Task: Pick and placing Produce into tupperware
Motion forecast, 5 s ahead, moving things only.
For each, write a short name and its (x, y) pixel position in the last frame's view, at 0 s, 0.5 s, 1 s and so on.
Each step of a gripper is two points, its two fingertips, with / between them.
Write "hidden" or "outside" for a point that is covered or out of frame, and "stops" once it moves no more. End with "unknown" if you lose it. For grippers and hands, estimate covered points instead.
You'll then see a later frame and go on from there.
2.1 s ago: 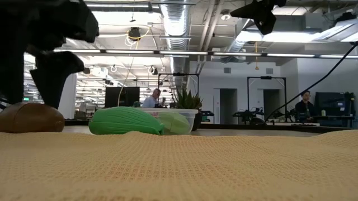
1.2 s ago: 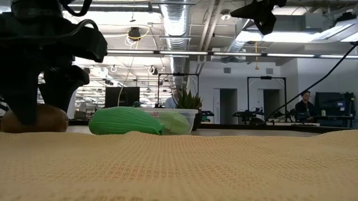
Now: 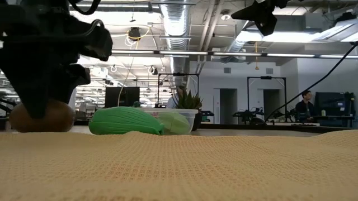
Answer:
brown toy kiwi: (41, 117) (85, 99) (129, 81) (153, 82) (152, 97) (150, 104) stops
robot's left gripper: (58, 122)/(38, 118) (90, 94)/(77, 86) (137, 78)/(134, 74) (157, 83)/(158, 80) (155, 104)/(153, 103) (153, 105)/(152, 104) (157, 93)/(155, 90) (179, 55)/(178, 32) (182, 46)/(181, 17) (173, 51)/(168, 26) (167, 55)/(161, 32)
robot's right gripper: outside/(232, 17) outside/(232, 17) outside/(232, 17) outside/(232, 17) (233, 2)/(233, 19) (233, 2)/(233, 19) (233, 2)/(233, 19) (231, 11)/(232, 27) outside/(292, 12) outside outside

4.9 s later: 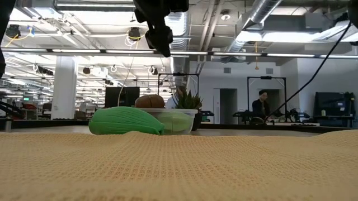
robot's left gripper: (168, 55)/(163, 31) (164, 57)/(158, 34) (161, 58)/(156, 34) (160, 58)/(156, 35) (157, 59)/(155, 35) (154, 58)/(154, 33) (152, 56)/(151, 30) (153, 58)/(153, 34) (154, 59)/(153, 36) stops

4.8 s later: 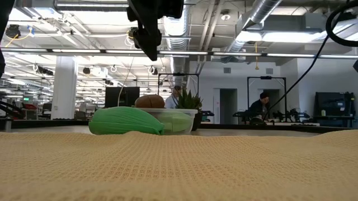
toy orange: hidden hidden hidden hidden (311, 37) (268, 24) (242, 14) (221, 21) (201, 48) (180, 74) (172, 88)
robot's left gripper: (154, 59)/(153, 36) (154, 60)/(153, 38) (154, 60)/(153, 38) (154, 60)/(153, 38) (157, 56)/(155, 41) (149, 3)/outside outside (93, 27)/(97, 6) (92, 36)/(97, 15) stops
robot's right gripper: outside outside outside outside (306, 36)/(304, 56) (265, 23)/(265, 42) (236, 7)/(237, 25) (215, 19)/(217, 35) (188, 57)/(194, 69) (171, 79)/(179, 89) (165, 92)/(173, 100)

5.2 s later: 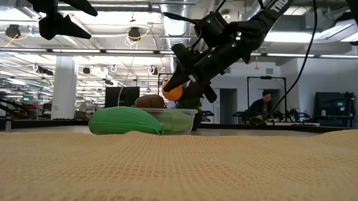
toy orange: (172, 90) (172, 94) (172, 94) (171, 97) (171, 100) (169, 103) stops
robot's left gripper: (91, 37)/(97, 16) (91, 37)/(97, 16) (91, 37)/(97, 16) (91, 38)/(96, 18) (91, 38)/(96, 18) (90, 39)/(95, 20) (88, 43)/(94, 26) (89, 61)/(96, 52) (93, 64)/(96, 52) (112, 54)/(102, 34) (123, 89)/(103, 70)
robot's right gripper: (165, 91)/(173, 99) (165, 94)/(173, 102) (165, 94)/(174, 103) (165, 96)/(173, 105) (163, 95)/(173, 105) (162, 91)/(173, 103) (172, 64)/(181, 78) (214, 27)/(217, 46) (288, 9)/(283, 37) (341, 9)/(330, 37) outside

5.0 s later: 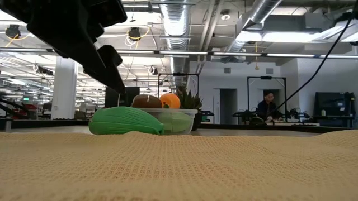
green toy corn cob: (126, 121) (126, 121) (126, 121) (126, 121) (126, 121) (126, 121) (125, 121) (125, 121) (128, 122) (136, 118) (145, 114)
robot's left gripper: (123, 89)/(103, 70) (128, 110)/(104, 102) (134, 113)/(116, 108) (133, 114)/(111, 106) (139, 111)/(118, 103) (138, 111)/(116, 102) (143, 129)/(122, 119) (139, 134)/(119, 129) (137, 135)/(119, 135) (134, 136)/(122, 134) (135, 136)/(126, 132)

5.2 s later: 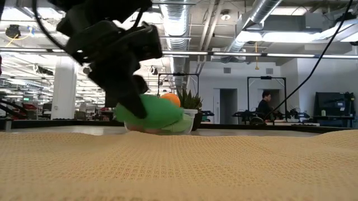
green toy corn cob: (149, 112) (177, 83) (175, 78) (166, 74) (147, 83) (142, 87) (139, 90) (144, 90) (147, 90) (146, 93) (144, 96)
robot's left gripper: (149, 124)/(143, 118) (175, 94)/(173, 88) (174, 86)/(172, 81) (165, 80)/(162, 78) (146, 87)/(143, 87) (140, 90)/(137, 89) (138, 94)/(135, 94) (146, 94)/(142, 94) (146, 94)/(143, 94) (147, 94)/(144, 94) (144, 100)/(142, 101)
robot's right gripper: outside outside outside outside outside/(357, 37) outside/(357, 37) outside/(357, 36) outside/(354, 36) outside/(354, 36) (357, 17)/(351, 35) outside/(351, 35)

